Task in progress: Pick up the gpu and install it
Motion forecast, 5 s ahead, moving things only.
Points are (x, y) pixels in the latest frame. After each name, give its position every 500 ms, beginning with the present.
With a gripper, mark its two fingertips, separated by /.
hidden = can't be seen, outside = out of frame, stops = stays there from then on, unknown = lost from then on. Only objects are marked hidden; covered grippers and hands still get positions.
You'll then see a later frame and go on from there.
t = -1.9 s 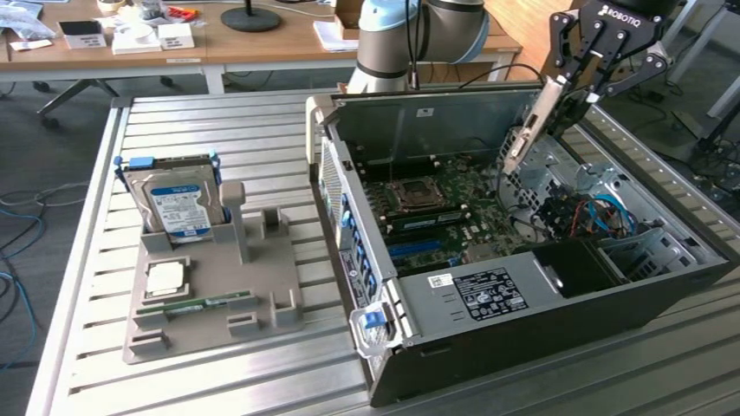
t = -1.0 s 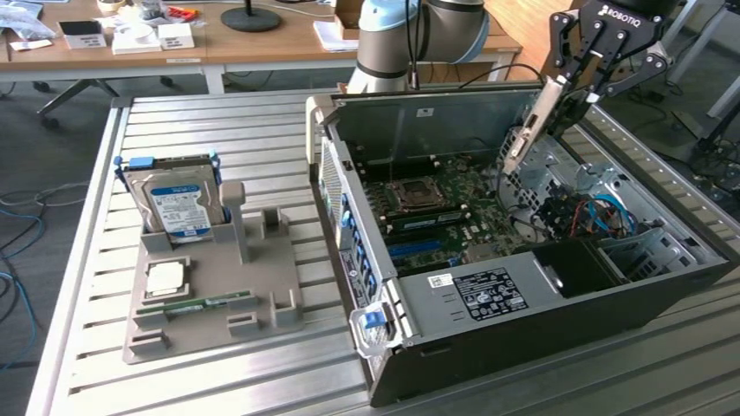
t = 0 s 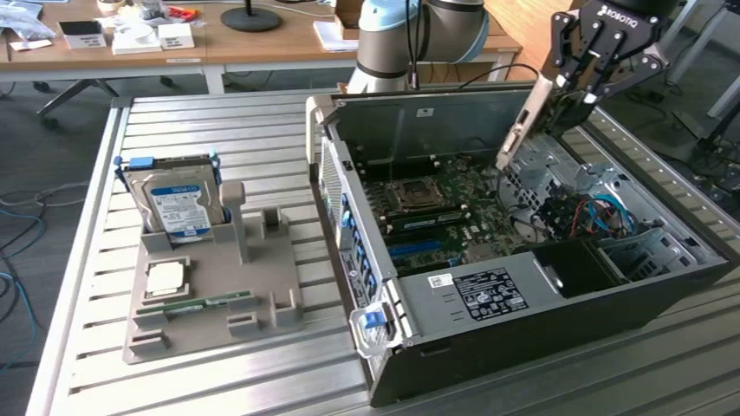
graphics card with black fan: (552, 116) (546, 118) (540, 120) (534, 122) (528, 124) (521, 129) (518, 131) (518, 131) (517, 135) stops
gripper: (560, 107)/(571, 114) (560, 107)/(570, 115) (558, 107)/(568, 115) (550, 111)/(560, 119) (543, 116)/(553, 124) (536, 123)/(545, 131) (534, 124)/(544, 132) (534, 124)/(544, 132) (532, 129)/(541, 137) stops

